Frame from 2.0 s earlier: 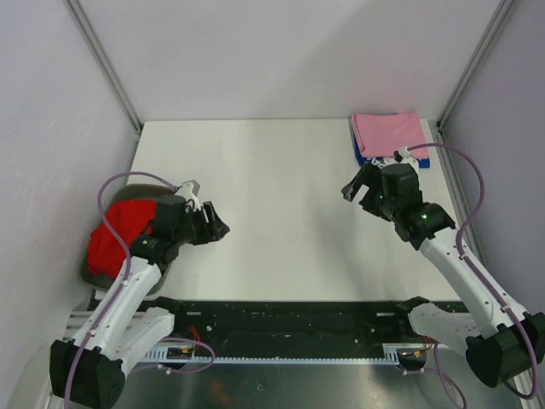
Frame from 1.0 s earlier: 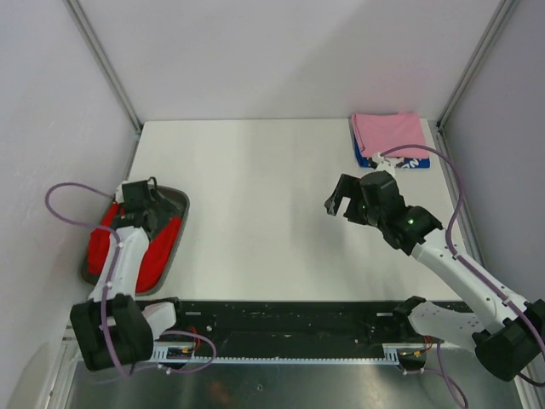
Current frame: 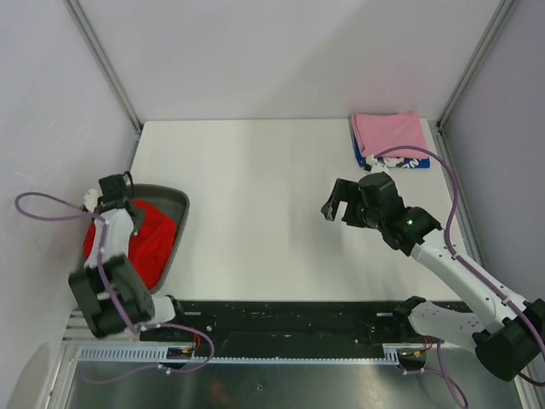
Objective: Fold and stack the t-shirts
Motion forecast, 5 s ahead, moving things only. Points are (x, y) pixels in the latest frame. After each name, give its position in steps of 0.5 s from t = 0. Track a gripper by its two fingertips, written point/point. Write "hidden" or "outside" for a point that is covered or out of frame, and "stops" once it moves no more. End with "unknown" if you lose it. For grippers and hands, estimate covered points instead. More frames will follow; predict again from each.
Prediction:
red t-shirt: (130, 239) (160, 169) (255, 192) (300, 225) (300, 225) (300, 225) (300, 225) (300, 225) (305, 223) stops
robot's left gripper: (136, 226)/(136, 226) (147, 150)/(147, 150) (255, 163)/(256, 163) (258, 191)/(281, 192) (218, 221)/(236, 215) (212, 220)/(229, 213) (213, 223)/(230, 216) (221, 228)/(236, 223) (246, 239)/(259, 238) (266, 233)/(278, 233) (274, 227)/(287, 227)
robot's right gripper: (323, 209)/(351, 215) (323, 207)/(350, 212) (338, 198)/(365, 206) (321, 217)/(349, 221) (274, 254)/(295, 249) (257, 268)/(272, 261) (249, 274)/(263, 267) (268, 263)/(268, 263) (303, 222)/(303, 222) (328, 231)/(328, 231) (329, 228)/(329, 228)

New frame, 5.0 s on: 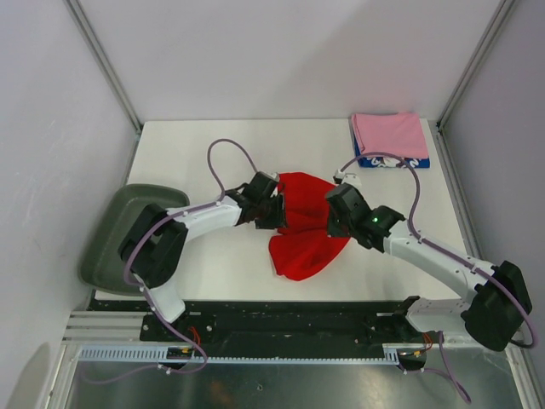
red t-shirt: (308, 222) (312, 214) (299, 180) (274, 193) (267, 199) (267, 199) (267, 199) (267, 199) (280, 199) (294, 200) (301, 200)
robot's left gripper: (276, 227)/(287, 226) (280, 187)/(280, 187) (263, 140)/(263, 140) (239, 148)/(239, 148) (244, 168)/(244, 168) (243, 169)/(243, 169) (244, 171)/(244, 171) (246, 172)/(246, 172) (272, 193)/(272, 193) (265, 220)/(272, 221) (260, 240)/(271, 239)
robot's right gripper: (330, 227)/(330, 227) (341, 203)/(341, 203) (346, 130)/(346, 130) (350, 161)/(350, 161) (290, 237)/(301, 235) (276, 234)/(287, 232) (270, 236)/(280, 234) (288, 232)/(288, 232) (382, 178)/(382, 178) (389, 191)/(389, 191) (386, 189)/(386, 189)

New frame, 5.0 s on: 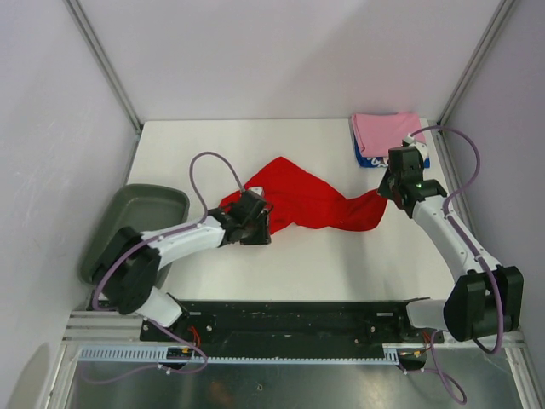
red t-shirt: (301, 200) (303, 200) (299, 191) (295, 187) (301, 210) (303, 222) (305, 222) (306, 220) (310, 210) (299, 217) (294, 206)
robot's left gripper: (259, 240)/(270, 240) (269, 224)/(270, 224) (233, 165)/(233, 165) (228, 140)/(228, 140) (253, 228)/(253, 228) (257, 272)/(269, 274) (240, 255)/(249, 253) (253, 252)/(262, 250) (254, 220)/(254, 220) (204, 188)/(204, 188) (202, 144)/(202, 144)
robot's right gripper: (386, 189)/(386, 189) (387, 187)/(387, 187) (406, 172)/(406, 172) (417, 136)/(417, 136) (411, 187)/(411, 187) (415, 207)/(415, 207) (419, 208)/(419, 208) (416, 206)/(416, 206) (417, 202)/(417, 202) (438, 177)/(438, 177) (430, 144)/(430, 144)

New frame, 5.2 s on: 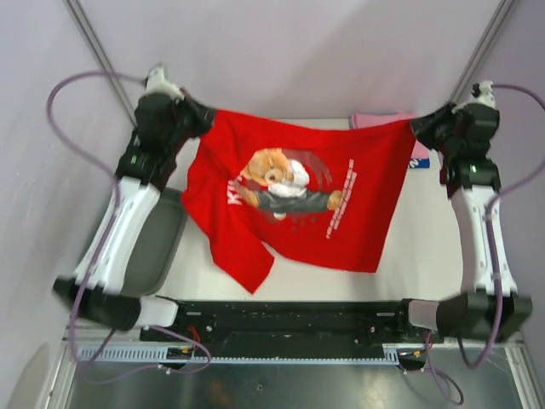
red t-shirt: (295, 193) (287, 112) (282, 163) (283, 210) stops
robot's left gripper: (213, 108)/(213, 108) (186, 36)/(186, 36) (219, 212)/(219, 212) (214, 233)/(225, 225) (205, 240)/(209, 237) (200, 235)/(205, 231) (201, 231)/(206, 227) (202, 231)/(207, 227) (204, 233)/(209, 229) (207, 235)/(212, 231) (208, 235)/(213, 232)
robot's right gripper: (414, 121)/(414, 121) (422, 50)/(422, 50) (383, 209)/(383, 209) (383, 226)/(394, 236) (336, 236)/(348, 240) (257, 270)/(263, 267) (236, 288)/(241, 284) (235, 295)/(240, 290) (237, 283)/(237, 283) (236, 265)/(236, 265) (231, 291)/(234, 288)

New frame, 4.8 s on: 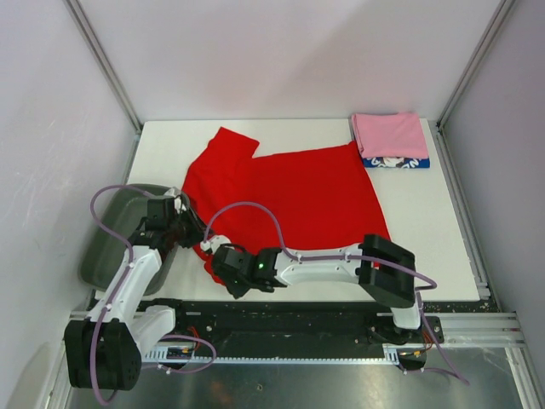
robot's left gripper: (208, 235)/(213, 232) (208, 235)/(213, 232) (208, 234)/(214, 230) (209, 234)/(214, 230) (210, 236)/(215, 233) (221, 246)/(226, 244) (229, 257)/(235, 255) (233, 264)/(238, 262) (233, 270)/(239, 268) (240, 263)/(240, 263) (238, 262)/(238, 262)
robot's right gripper: (230, 290)/(233, 288) (233, 291)/(237, 286) (232, 291)/(238, 285) (235, 287)/(235, 287) (235, 263)/(235, 263) (257, 247)/(257, 247) (266, 242)/(266, 242) (267, 242)/(267, 242) (265, 242)/(265, 242) (266, 242)/(266, 242) (273, 269)/(273, 269)

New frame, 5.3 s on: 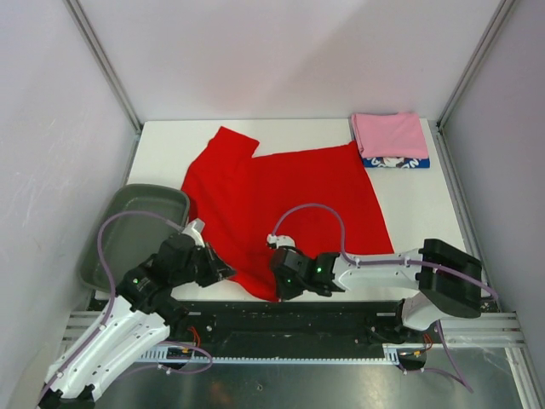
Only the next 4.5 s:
robot's left gripper: (236, 272)/(236, 272) (230, 306)/(230, 306) (220, 315)/(220, 315) (216, 307)/(216, 307) (215, 309)/(215, 309) (215, 309)/(215, 309) (215, 309)/(215, 309) (215, 309)/(215, 309) (215, 308)/(215, 308) (219, 310)/(219, 310)
robot's right gripper: (277, 294)/(277, 294) (284, 292)/(287, 290) (326, 242)/(340, 244) (370, 247)/(382, 253) (391, 255)/(397, 262) (397, 260)/(402, 267) (395, 258)/(400, 265) (395, 259)/(397, 261) (400, 265)/(400, 265) (401, 268)/(401, 268)

